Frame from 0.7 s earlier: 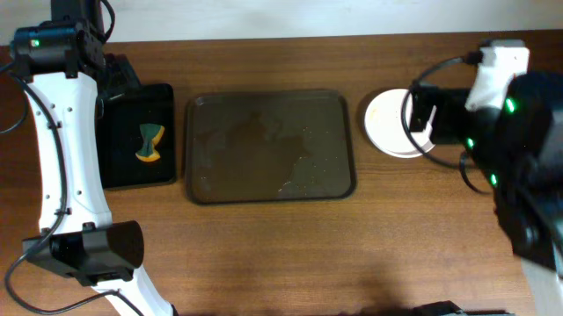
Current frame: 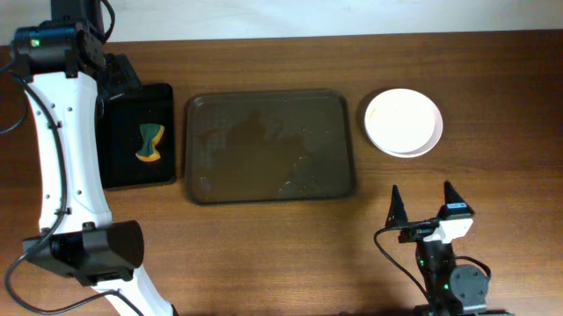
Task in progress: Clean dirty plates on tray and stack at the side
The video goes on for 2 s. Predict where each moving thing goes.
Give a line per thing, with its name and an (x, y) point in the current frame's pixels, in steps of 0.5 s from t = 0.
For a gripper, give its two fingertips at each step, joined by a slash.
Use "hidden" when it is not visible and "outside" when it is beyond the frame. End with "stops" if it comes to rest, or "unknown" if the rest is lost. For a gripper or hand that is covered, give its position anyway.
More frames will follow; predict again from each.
robot's left gripper: (73, 107)/(122, 87) (73, 107)/(123, 87) (64, 124)/(114, 99) (133, 198)/(183, 202) (133, 197)/(183, 202)

